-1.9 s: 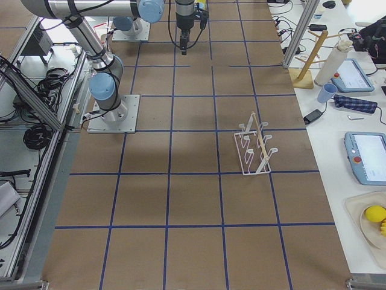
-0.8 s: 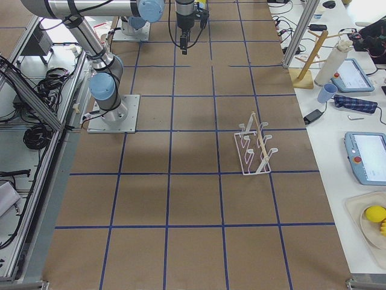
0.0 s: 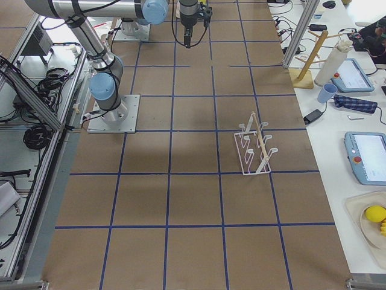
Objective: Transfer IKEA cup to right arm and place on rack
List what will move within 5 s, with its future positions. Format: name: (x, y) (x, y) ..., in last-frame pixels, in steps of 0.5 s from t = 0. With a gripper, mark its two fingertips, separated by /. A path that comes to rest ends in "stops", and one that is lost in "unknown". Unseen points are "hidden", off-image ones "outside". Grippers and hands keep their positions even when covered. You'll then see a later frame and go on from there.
robot's right gripper: (191, 32)/(188, 47) (196, 10)/(193, 29) outside/(196, 14) outside/(197, 11) outside/(197, 7) stops

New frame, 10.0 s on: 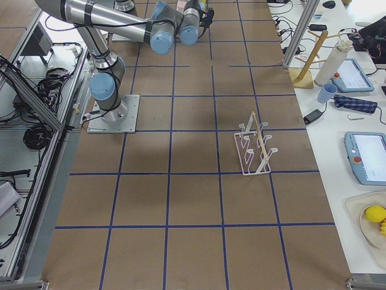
white cup: hidden hidden hidden hidden (204, 3) (210, 12) (212, 34) (215, 73) (227, 100) (232, 111) (237, 119)
robot's left gripper: outside outside outside outside (196, 2)/outside outside (197, 8)/outside (198, 15)/(198, 13) (206, 6)/(204, 12) outside outside
robot's right gripper: outside/(193, 2) outside/(193, 1) outside/(194, 1) outside/(194, 1) outside/(199, 3) (211, 8)/(206, 21) (208, 33)/(206, 47) (212, 65)/(216, 76) (223, 90)/(228, 101) (231, 102)/(237, 113) (233, 110)/(239, 121)

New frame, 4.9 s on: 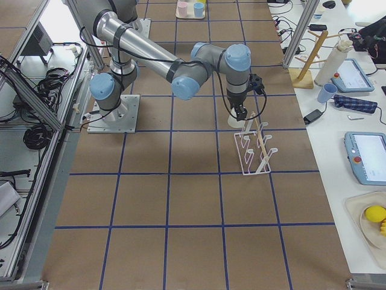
white cup: (236, 118) (238, 122) (237, 126) (236, 129) stops
robot's right gripper: (233, 109)/(239, 120) (234, 113)/(240, 124) (234, 117)/(239, 128) (233, 121)/(238, 132) (232, 124)/(237, 135) (232, 125)/(237, 136) (232, 122)/(238, 138) (230, 113)/(236, 129) (218, 79)/(222, 95) (212, 53)/(213, 67) (198, 42)/(198, 56)

